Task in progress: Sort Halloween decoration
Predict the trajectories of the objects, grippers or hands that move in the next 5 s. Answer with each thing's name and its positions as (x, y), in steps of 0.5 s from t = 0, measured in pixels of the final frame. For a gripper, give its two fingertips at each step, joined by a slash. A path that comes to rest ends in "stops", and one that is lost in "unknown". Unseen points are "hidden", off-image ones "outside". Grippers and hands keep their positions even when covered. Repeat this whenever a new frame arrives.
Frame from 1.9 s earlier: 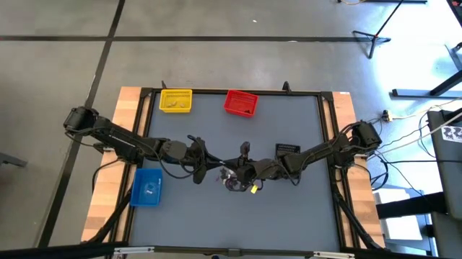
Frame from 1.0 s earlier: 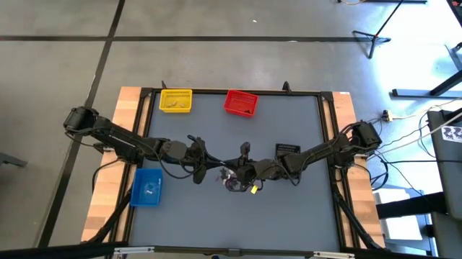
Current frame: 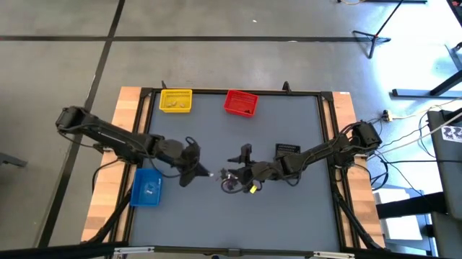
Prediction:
small white Halloween figure: (211, 174) (160, 194) (147, 187) stops
robot's left gripper: (209, 174)/(209, 175) (158, 192)/(158, 192) (145, 185)/(147, 185) (146, 183)/(151, 184) (181, 179)/(184, 179) (199, 155)/(200, 157) (203, 159)/(204, 162) stops
robot's right gripper: (228, 170)/(228, 160) (233, 178)/(231, 169) (234, 178)/(232, 169) (237, 183)/(235, 173) (244, 185)/(241, 176) (241, 182)/(239, 173) (237, 178)/(237, 169) (237, 180)/(237, 171) (236, 180)/(235, 171) (236, 178)/(235, 170) (236, 177)/(236, 174)

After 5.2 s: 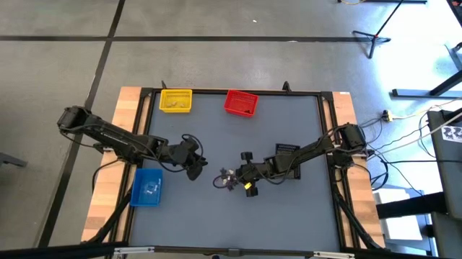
robot's left gripper: (206, 160)/(208, 163) (206, 160)/(208, 163) (206, 160)/(208, 163) (206, 160)/(208, 163) (207, 158)/(208, 161) (210, 157)/(211, 160) (210, 157)/(211, 161) (211, 168)/(211, 172) (214, 175)/(214, 179) stops
robot's right gripper: (236, 177)/(236, 175) (236, 176)/(236, 176) (236, 176)/(236, 176) (238, 173)/(238, 173) (251, 169)/(251, 169) (272, 164)/(272, 164) (286, 158)/(286, 158) (286, 158)/(287, 156) (286, 160)/(286, 155) stops

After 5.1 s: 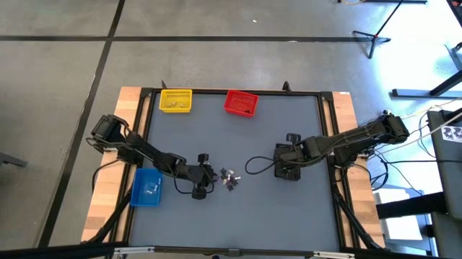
small pinkish Halloween trinket: (218, 178) (218, 178) (218, 178) (218, 178) (218, 178) (218, 178) (220, 178) (224, 177) (231, 174) (238, 171) (246, 169)
robot's left gripper: (217, 176)/(217, 181) (217, 175)/(217, 180) (217, 175)/(217, 179) (218, 175)/(218, 178) (218, 177)/(218, 177) (218, 177)/(218, 177) (219, 177)/(219, 177) (224, 177)/(224, 177) (229, 175)/(229, 175) (235, 172)/(235, 172) (245, 170)/(245, 170)
robot's right gripper: (283, 160)/(284, 155) (282, 162)/(283, 157) (282, 163)/(283, 158) (281, 163)/(281, 158) (275, 164)/(276, 159) (273, 164)/(273, 159) (273, 164)/(273, 159) (273, 164)/(273, 159) (273, 164)/(273, 159) (273, 164)/(273, 159) (277, 163)/(278, 158)

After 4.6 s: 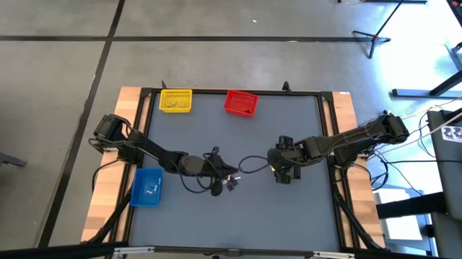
small pinkish Halloween trinket: (239, 170) (248, 169) (254, 158) (275, 165) (283, 168) (287, 168) stops
robot's left gripper: (238, 171)/(238, 171) (246, 169)/(246, 169) (249, 158)/(249, 158) (275, 165)/(275, 165) (286, 172)/(286, 172) (284, 167)/(284, 167) (284, 167)/(284, 168) (284, 163)/(285, 168) (267, 161)/(267, 166) (244, 170)/(245, 175) (230, 166)/(231, 171)
robot's right gripper: (273, 164)/(273, 159) (278, 163)/(278, 158) (281, 153)/(282, 148) (283, 151)/(283, 145) (283, 151)/(283, 145) (282, 151)/(283, 145) (282, 151)/(283, 145) (282, 151)/(283, 145) (282, 152)/(283, 147) (278, 153)/(279, 148) (262, 164)/(262, 159)

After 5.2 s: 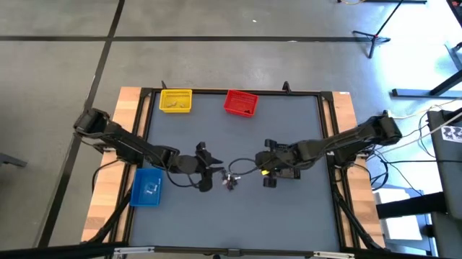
small white bone-shaped trinket: (237, 178) (237, 178) (237, 178) (237, 178) (237, 178) (237, 178) (236, 176) (233, 170) (224, 167) (222, 165) (220, 165)
robot's right gripper: (255, 168)/(256, 163) (242, 176)/(242, 171) (239, 182)/(238, 177) (239, 181)/(239, 177) (239, 181)/(239, 178) (239, 180)/(239, 179) (240, 179)/(240, 177) (238, 170)/(238, 168) (226, 168)/(226, 166) (224, 167)/(224, 166) (222, 167)/(222, 165)

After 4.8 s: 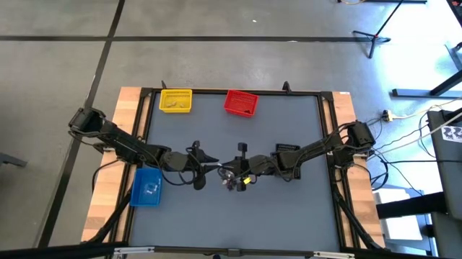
small white bone-shaped trinket: (220, 165) (220, 164) (219, 164) (219, 164) (219, 164) (207, 170) (192, 178) (154, 187) (154, 186) (152, 189) (152, 189)
robot's left gripper: (219, 161)/(220, 166) (220, 161)/(220, 166) (220, 163)/(220, 164) (220, 163)/(220, 163) (220, 163)/(220, 163) (219, 164)/(219, 165) (191, 176)/(191, 176) (147, 190)/(147, 190) (146, 187)/(148, 188) (146, 186)/(150, 187) (152, 189)/(155, 190)
robot's right gripper: (222, 167)/(222, 165) (222, 167)/(222, 165) (222, 167)/(222, 165) (222, 167)/(222, 165) (222, 167)/(222, 164) (223, 171)/(224, 162) (231, 176)/(230, 168) (231, 178)/(230, 170) (231, 179)/(231, 171) (234, 182)/(233, 175) (237, 187)/(235, 180)

